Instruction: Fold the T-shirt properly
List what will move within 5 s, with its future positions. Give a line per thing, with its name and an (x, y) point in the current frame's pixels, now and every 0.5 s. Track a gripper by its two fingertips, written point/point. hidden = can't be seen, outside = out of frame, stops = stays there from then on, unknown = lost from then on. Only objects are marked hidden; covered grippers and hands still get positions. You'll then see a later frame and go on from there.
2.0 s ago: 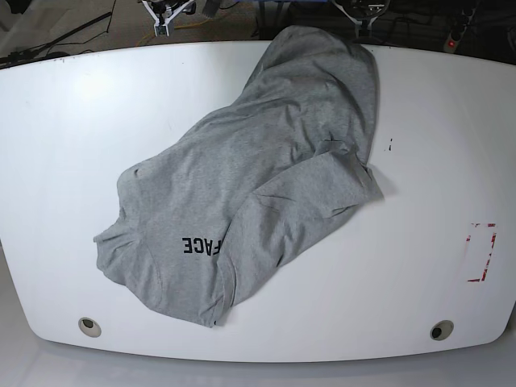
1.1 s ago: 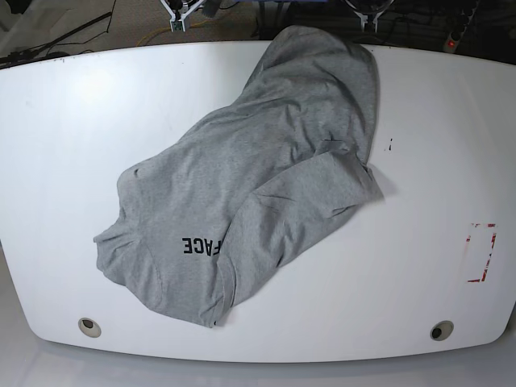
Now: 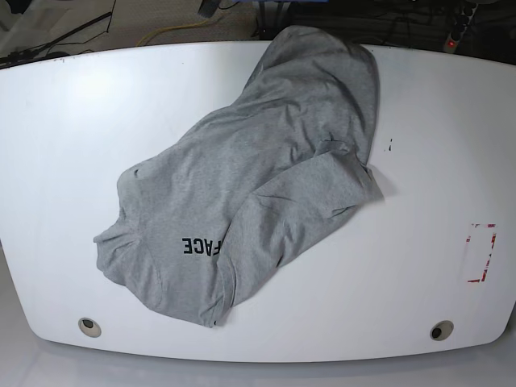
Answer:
grey T-shirt with black lettering: (245, 184) (245, 184) (245, 184) (245, 184) (245, 184) (245, 184) (249, 182) (269, 175) (283, 170) (289, 168) (291, 168)
robot's left gripper: (417, 4)/outside (442, 29)/(411, 23) (444, 52)/(401, 48) (406, 73)/(367, 63) (382, 87)/(344, 74) (375, 87)/(340, 74) (367, 83)/(365, 82) (418, 91)/(417, 91) (441, 93)/(440, 93) (456, 103)/(455, 103) (455, 102)/(454, 102)
robot's right gripper: outside (184, 1)/(169, 2) (175, 39)/(161, 41) (173, 80)/(158, 84) (179, 96)/(165, 100) (174, 108)/(160, 111) (155, 155)/(140, 157) (144, 211)/(114, 215) (143, 253)/(117, 250) (153, 246)/(128, 243) (197, 250)/(173, 250)

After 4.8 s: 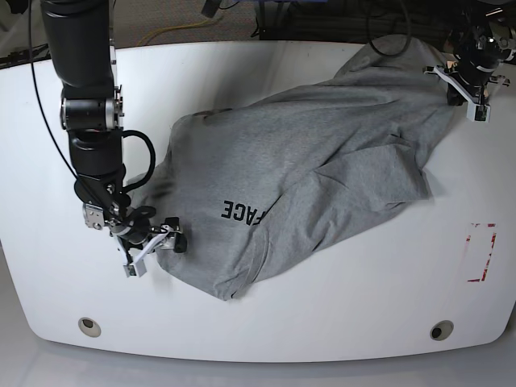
grey T-shirt with black lettering: (290, 168) (293, 168) (306, 221) (320, 274) (319, 304) (276, 245) (283, 189) (282, 167) stops
robot's left gripper: (456, 103)/(455, 102) (458, 109)/(457, 109) (475, 150)/(474, 150) (500, 230)/(499, 230) outside (493, 204)/(492, 203) (467, 133)/(466, 132) (453, 113)/(452, 112) (453, 108)/(452, 108) stops
robot's right gripper: (182, 248)/(156, 247) (183, 248)/(182, 248) (158, 296)/(157, 297) (131, 373)/(129, 374) outside (91, 288)/(89, 288) (98, 171)/(97, 171) (113, 130)/(88, 134) (139, 174)/(106, 185) (180, 229)/(151, 240) (210, 236)/(183, 242)

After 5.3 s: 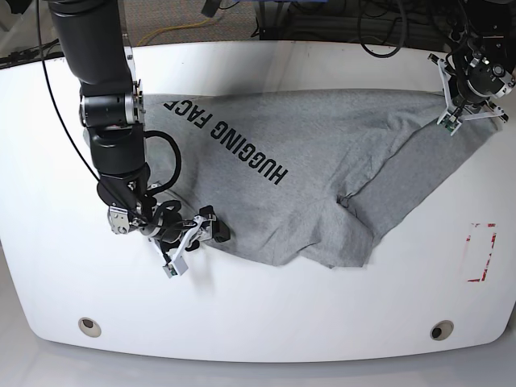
grey T-shirt with black lettering: (282, 165) (283, 166) (283, 167) (284, 182) (285, 186) (285, 186) (285, 186) (285, 186) (285, 186) (276, 189) (263, 198)
robot's left gripper: (453, 107)/(453, 106) (453, 108)/(453, 107) (453, 109)/(453, 109) (444, 135)/(443, 134) (467, 122)/(447, 103) outside/(507, 137) (507, 122)/(489, 129) (502, 142)/(485, 149) (486, 146)/(470, 154) (462, 161)/(461, 161) (469, 197)/(468, 197)
robot's right gripper: (225, 239)/(199, 244) (225, 236)/(219, 238) (220, 245)/(218, 246) (178, 269)/(176, 270) (175, 248)/(172, 249) (177, 244)/(174, 245) (178, 239)/(175, 240) (178, 239)/(176, 240) (183, 241)/(181, 242) (181, 241)/(179, 242) (156, 268)/(154, 269)

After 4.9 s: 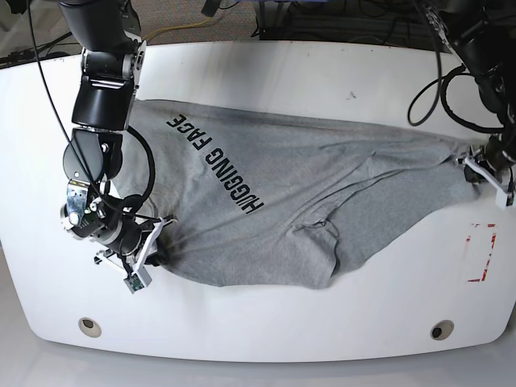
grey T-shirt with black lettering: (268, 191) (242, 227) (286, 314) (312, 321) (270, 240) (270, 209) (270, 179) (263, 218) (285, 267) (308, 322) (295, 280)
robot's left gripper: (472, 179)/(471, 179) (475, 252)/(474, 252) outside outside (473, 204)/(472, 204) (459, 131)/(458, 131) (441, 139)/(440, 139) (454, 217)/(453, 217) (502, 305)/(501, 305) outside outside
robot's right gripper: (164, 259)/(162, 260) (129, 329)/(126, 329) outside (60, 359)/(58, 360) (93, 208)/(91, 208) (105, 141)/(103, 142) (107, 144)/(105, 144) (88, 219)/(86, 220) (76, 323)/(73, 324) outside (57, 381)/(54, 382)

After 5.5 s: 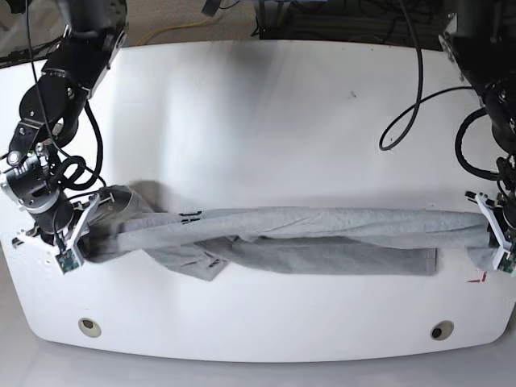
grey T-shirt with black lettering: (282, 238) (281, 203) (280, 192) (279, 218) (283, 278) (300, 314) (315, 307) (296, 251) (276, 195) (269, 178) (264, 188)
robot's left gripper: (496, 260)/(495, 260) (486, 152)/(485, 151) (451, 149)/(450, 148) (468, 236)/(467, 236) (511, 328)/(510, 328) outside outside (482, 248)/(481, 247) (455, 135)/(454, 135) (456, 145)/(455, 145) (457, 166)/(456, 165)
robot's right gripper: (83, 258)/(80, 259) (97, 169)/(94, 169) (98, 160)/(96, 160) (82, 225)/(80, 226) (71, 332)/(69, 332) outside (57, 340)/(55, 341) (86, 216)/(84, 217) (95, 155)/(93, 155) (94, 144)/(92, 145) (88, 141)/(86, 141)

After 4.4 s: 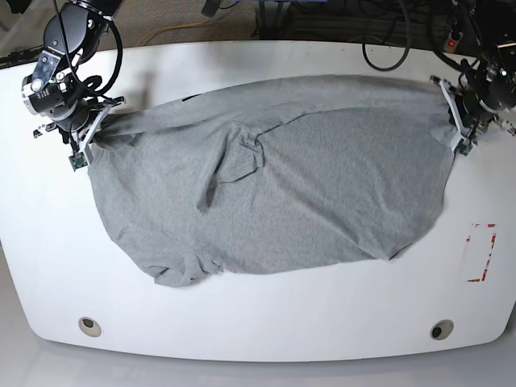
grey T-shirt with black lettering: (270, 177) (265, 186) (262, 192) (261, 193) (260, 193) (260, 193) (260, 193) (261, 190) (261, 189) (263, 188) (267, 188)
robot's left gripper: (453, 127)/(452, 126) (456, 167)/(455, 166) (456, 179)/(434, 166) (489, 215)/(459, 201) (503, 192)/(474, 185) (472, 194)/(442, 184) (456, 178)/(429, 168) (453, 152)/(426, 141) (453, 148)/(425, 135) (453, 147)/(426, 135) (452, 142)/(425, 129)
robot's right gripper: (95, 139)/(93, 140) (93, 143)/(91, 144) (91, 141)/(88, 141) (87, 149)/(62, 149) (89, 146)/(67, 145) (92, 138)/(71, 136) (119, 160)/(96, 162) (189, 185)/(168, 192) (203, 197)/(184, 203) (194, 205)/(193, 205) (185, 236)/(184, 237)

